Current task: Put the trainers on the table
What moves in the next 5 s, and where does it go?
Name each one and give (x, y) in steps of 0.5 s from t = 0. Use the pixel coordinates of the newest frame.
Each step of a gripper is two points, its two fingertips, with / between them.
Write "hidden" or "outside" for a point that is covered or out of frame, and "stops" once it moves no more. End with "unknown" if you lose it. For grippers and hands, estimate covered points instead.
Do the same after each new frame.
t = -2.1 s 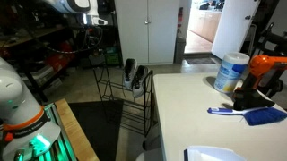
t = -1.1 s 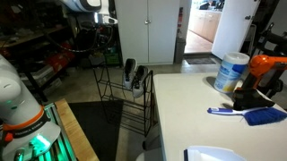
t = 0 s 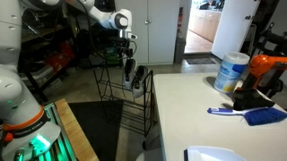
gripper: (129, 62)/(121, 60) (134, 68)/(126, 66) (135, 70)/(128, 68) (137, 70)/(129, 68) (136, 69)/(128, 67) (138, 70)/(130, 68) (136, 70)/(128, 68) (137, 70)/(129, 68) (138, 70)/(130, 69) stops

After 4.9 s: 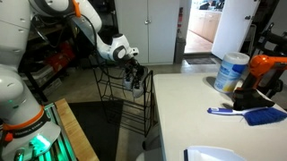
grey trainer with black laces: (129, 74) (129, 75) (130, 75) (130, 75) (130, 75) (127, 76) (124, 73) (122, 72) (123, 72) (128, 71) (131, 73)
grey trainer with black laces: (139, 81) (139, 81) (139, 81) (139, 81) (138, 81) (135, 81) (131, 77) (130, 77) (132, 75) (139, 73) (143, 75)
gripper: (139, 72)/(132, 70) (140, 72)/(132, 70) (139, 73)/(133, 71) (137, 72)/(135, 71) (135, 73)/(134, 72) (133, 72)/(132, 72) (131, 67)/(130, 67) (130, 67)/(129, 67) (130, 65)/(128, 65) (136, 64)/(134, 64) (137, 66)/(135, 66)

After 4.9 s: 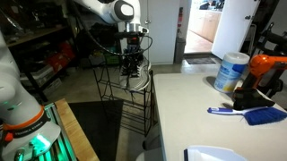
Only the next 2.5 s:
grey trainer with black laces: (127, 72) (142, 75) (157, 78) (165, 85) (167, 87) (167, 88)
grey trainer with black laces: (139, 74) (157, 76) (175, 78) (185, 85) (188, 89) (188, 90)
gripper: (136, 65)/(134, 65) (150, 68)/(148, 68) (165, 70)/(163, 71) (174, 77)/(172, 77) (181, 76)/(174, 77) (188, 66)/(172, 69)

